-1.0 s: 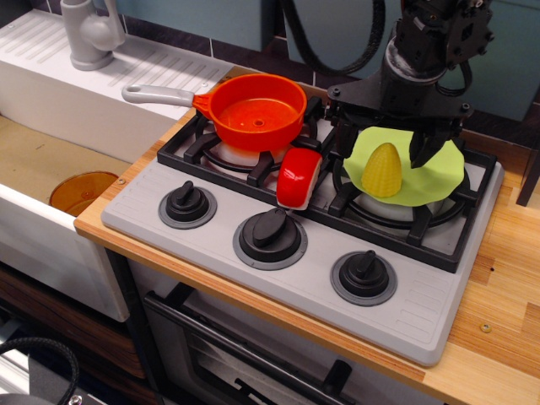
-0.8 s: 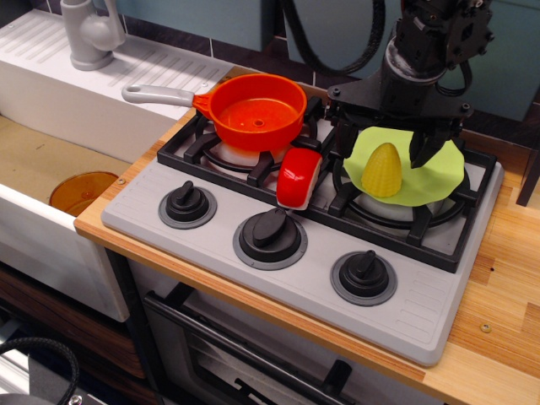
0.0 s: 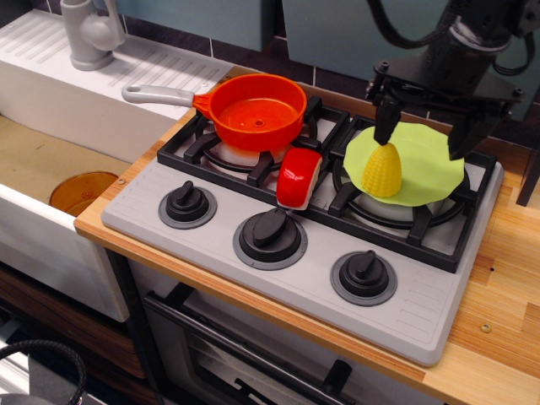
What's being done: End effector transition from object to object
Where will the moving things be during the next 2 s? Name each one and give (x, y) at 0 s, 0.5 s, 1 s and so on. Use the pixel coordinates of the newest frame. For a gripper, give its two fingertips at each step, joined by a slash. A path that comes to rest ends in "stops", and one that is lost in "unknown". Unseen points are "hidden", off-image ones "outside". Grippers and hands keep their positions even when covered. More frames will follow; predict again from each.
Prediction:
black robot gripper: (381, 144)/(453, 159) (352, 120)/(427, 137) (301, 99)/(376, 116) (278, 124)/(351, 139) (256, 160)/(324, 175)

